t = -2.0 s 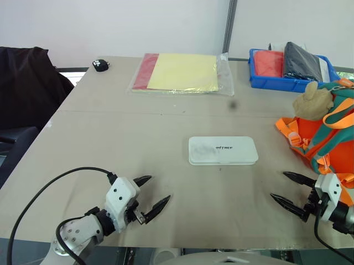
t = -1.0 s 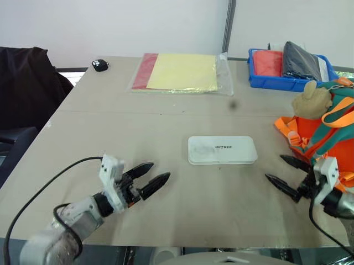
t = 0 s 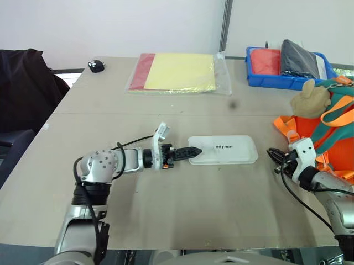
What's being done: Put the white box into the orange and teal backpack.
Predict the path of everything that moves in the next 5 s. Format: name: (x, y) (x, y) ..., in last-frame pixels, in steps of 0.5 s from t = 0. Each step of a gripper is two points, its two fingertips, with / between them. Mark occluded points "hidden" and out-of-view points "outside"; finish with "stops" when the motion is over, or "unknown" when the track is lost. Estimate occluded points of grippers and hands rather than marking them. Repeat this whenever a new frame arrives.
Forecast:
white box: (222, 150) (213, 148) (216, 147) (201, 130) (186, 110) (179, 110) (176, 113) (178, 112) (180, 113) (178, 112) (170, 102)
orange and teal backpack: (331, 135) (331, 135) (331, 135) (331, 134) (331, 127) (333, 116) (334, 121) (329, 123) (331, 121) (326, 110) (250, 100)
tan plush keychain: (312, 103) (312, 103) (312, 103) (312, 102) (315, 96) (323, 85) (321, 91) (305, 97) (312, 93) (300, 71) (202, 99)
left gripper: (198, 150)/(202, 151) (204, 149)/(207, 147) (200, 147)/(204, 145) (185, 131)/(188, 128) (167, 113)/(170, 110) (162, 114)/(164, 111) (160, 116)/(163, 113) (161, 115)/(164, 112) (164, 116)/(166, 113) (163, 115)/(165, 112) (153, 105)/(155, 103)
right gripper: (267, 151)/(269, 148) (244, 151)/(247, 149) (247, 149)/(249, 146) (266, 159)/(294, 148) (303, 134)/(337, 135) (311, 122)/(338, 125) (315, 128)/(352, 134) (317, 132)/(348, 139) (308, 111)/(318, 114) (288, 91)/(295, 93) (228, 126)/(232, 129)

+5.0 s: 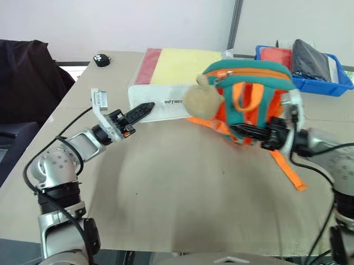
white box: (170, 102) (168, 93) (175, 77) (196, 88) (211, 95) (233, 98) hidden hidden hidden hidden hidden
orange and teal backpack: (250, 100) (257, 103) (262, 111) (263, 110) (262, 110) (261, 107) (261, 104) (258, 103) (258, 103) (254, 102) (248, 97)
tan plush keychain: (202, 99) (230, 106) (229, 111) (229, 112) (228, 114) (226, 107) (226, 103) (223, 103) (218, 93) (204, 71) (185, 117)
left gripper: (153, 105)/(155, 103) (150, 97)/(152, 94) (157, 83)/(159, 80) (177, 93)/(181, 94) (192, 97)/(198, 104) (222, 96)/(229, 105) (225, 86)/(233, 98) (205, 78)/(219, 92) (212, 79)/(226, 89) (201, 66)/(210, 67) (186, 112)/(192, 118)
right gripper: (228, 126)/(232, 129) (248, 120)/(252, 124) (252, 128)/(255, 131) (249, 126)/(252, 130) (245, 126)/(249, 129) (243, 121)/(246, 125) (241, 117)/(244, 121) (238, 117)/(241, 121) (235, 116)/(239, 120) (233, 115)/(237, 119) (230, 115)/(233, 119)

